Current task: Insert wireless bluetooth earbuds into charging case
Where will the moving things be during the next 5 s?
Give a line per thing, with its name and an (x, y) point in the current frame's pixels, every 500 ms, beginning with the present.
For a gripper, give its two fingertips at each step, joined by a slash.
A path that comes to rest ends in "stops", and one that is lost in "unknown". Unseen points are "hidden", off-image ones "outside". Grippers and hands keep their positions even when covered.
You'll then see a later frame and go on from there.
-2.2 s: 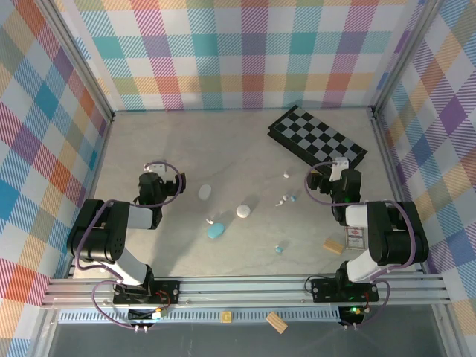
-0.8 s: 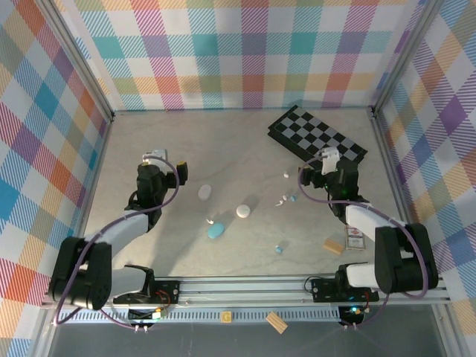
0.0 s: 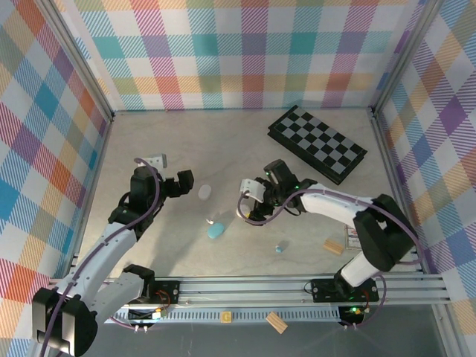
light blue charging case: (216, 231) (216, 231) (214, 231) (213, 232) (226, 225) (237, 223) (239, 225) (240, 225) (246, 208) (248, 198) (246, 200)
robot's left gripper: (162, 173)/(188, 172) (163, 177)/(189, 175) (163, 180)/(189, 178) (162, 180)/(188, 178) (166, 180)/(191, 179) (174, 180)/(199, 182) (173, 177)/(199, 180) (173, 176)/(199, 179) (209, 173)/(228, 191) (242, 193)/(246, 216) (246, 198)/(247, 213)
robot's right gripper: (246, 213)/(251, 187) (219, 235)/(215, 216) (217, 237)/(213, 219) (216, 234)/(213, 223) (224, 225)/(223, 215) (240, 227)/(240, 216) (242, 228)/(242, 214) (243, 227)/(243, 217) (251, 206)/(253, 197) (250, 199)/(251, 188) (249, 203)/(249, 193)

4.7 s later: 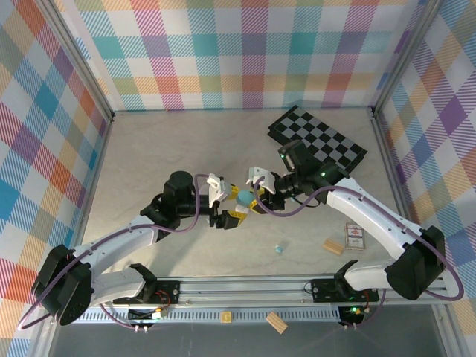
robot's left gripper: (245, 196)/(247, 216) (246, 200)/(247, 212) (247, 200)/(248, 210) (247, 198)/(248, 207) (247, 202)/(248, 211) (246, 199)/(247, 208) (241, 193)/(243, 202) stops
robot's right gripper: (249, 201)/(250, 191) (249, 205)/(249, 195) (251, 204)/(251, 190) (254, 197)/(257, 181) (257, 188)/(266, 160) (286, 162)/(308, 158) (289, 207)/(307, 213) (286, 199)/(298, 206) (286, 189)/(297, 197) (288, 185)/(298, 193) (284, 189)/(294, 198)

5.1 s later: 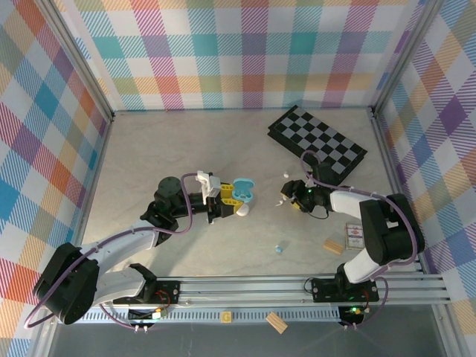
light blue charging case: (242, 190) (242, 190) (242, 190) (242, 191) (242, 191) (242, 191) (241, 191) (241, 192) (235, 190) (226, 186) (221, 183)
light blue earbud: (291, 198) (290, 196) (289, 194) hidden hidden hidden hidden (282, 187) hidden hidden hidden
robot's left gripper: (241, 192)/(242, 201) (240, 193)/(242, 201) (240, 193)/(242, 201) (241, 194)/(243, 202) (240, 194)/(242, 202) (240, 194)/(241, 202) (239, 194)/(240, 202) (238, 195)/(240, 203) (238, 194)/(240, 203) (230, 191)/(233, 199) (218, 185)/(222, 192)
robot's right gripper: (284, 189)/(294, 197) (290, 180)/(299, 188) (294, 182)/(304, 185) (286, 186)/(298, 188) (280, 192)/(290, 194) (283, 186)/(294, 187) (283, 191)/(290, 191) (280, 180)/(290, 181) (275, 180)/(286, 179) (278, 183)/(290, 180) (278, 185)/(286, 180)

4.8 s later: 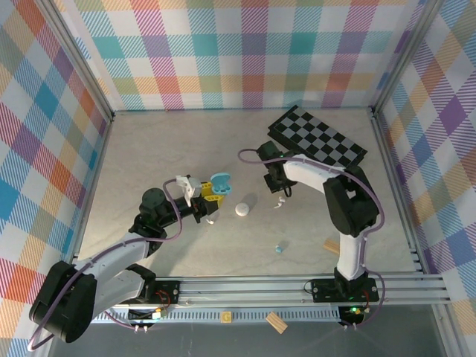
light blue charging case: (221, 184) (220, 182) (219, 181) (220, 182) (220, 182) (222, 181) (232, 175) (247, 168) (259, 163) (261, 162) (263, 161)
robot's left gripper: (220, 187)/(223, 194) (218, 185)/(222, 192) (218, 185)/(222, 192) (218, 185)/(222, 192) (219, 185)/(223, 193) (219, 185)/(223, 193) (230, 181)/(234, 188) (247, 168)/(251, 175) (261, 168)/(265, 175) stops
robot's right gripper: (277, 181)/(288, 177) (278, 184)/(286, 179) (282, 183)/(288, 179) (286, 181)/(290, 178) (287, 181)/(292, 177) (288, 181)/(292, 179) (286, 172)/(290, 172) (271, 159)/(274, 160) (262, 158)/(265, 159) stops

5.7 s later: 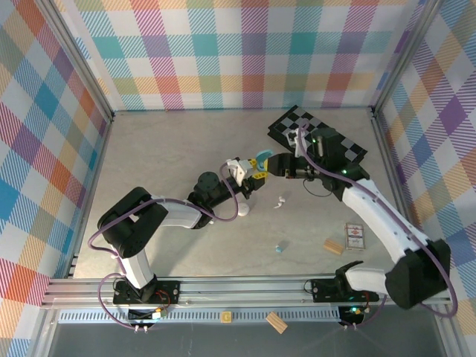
light blue charging case: (265, 161) (248, 161) (238, 159) (238, 157) (237, 157) (237, 157) (237, 158) (237, 158) (237, 158) (237, 158) (239, 164)
light blue earbud: hidden (252, 164) (242, 162) (242, 160) (242, 160) (242, 160) (241, 161) (241, 161) (241, 161) (241, 162) (244, 168)
light blue earbud: (278, 249) (278, 249) hidden hidden (277, 245) (276, 242) (276, 242) (274, 245) (273, 245) (273, 241) (274, 223)
robot's left gripper: (264, 164)/(269, 171) (247, 164)/(252, 171) (237, 162)/(243, 168) (237, 160)/(242, 167) (235, 160)/(241, 167) (235, 161)/(241, 167) (235, 161)/(240, 168) (235, 162)/(241, 168) (235, 162)/(241, 168) (235, 162)/(241, 168) (238, 166)/(243, 173)
robot's right gripper: (266, 159)/(274, 159) (283, 195)/(295, 196) (273, 244)/(286, 249) (267, 244)/(279, 251) (269, 234)/(280, 240) (270, 226)/(281, 231) (269, 231)/(279, 235) (269, 234)/(277, 237) (268, 237)/(274, 239) (270, 237)/(274, 239) (273, 205)/(277, 205)

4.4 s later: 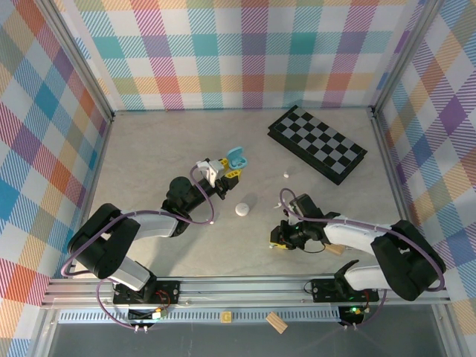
light blue charging case: (237, 158) (238, 161) (245, 176) (250, 178) (254, 180) (254, 178) (253, 176) (252, 174) (250, 171) (249, 167) (249, 167)
light blue earbud: (241, 161) (242, 165) (250, 181) hidden hidden hidden hidden hidden hidden hidden hidden
light blue earbud: (273, 245) (274, 223) hidden hidden hidden (250, 183) hidden hidden hidden hidden hidden
robot's left gripper: (235, 162)/(241, 168) (237, 165)/(242, 171) (244, 178)/(248, 186) (252, 183)/(255, 191) (252, 183)/(255, 191) (253, 181)/(255, 189) (253, 181)/(255, 189) (252, 179)/(254, 187) (250, 174)/(253, 182) (248, 166)/(252, 174) (249, 165)/(253, 173)
robot's right gripper: (270, 238)/(274, 239) (273, 215)/(276, 215) (269, 177)/(272, 176) (258, 171)/(261, 169) (259, 174)/(262, 171) (259, 176)/(262, 173) (260, 160)/(274, 151) (253, 152)/(270, 146) (263, 153)/(278, 150) (257, 155)/(260, 163) (251, 156)/(251, 159)

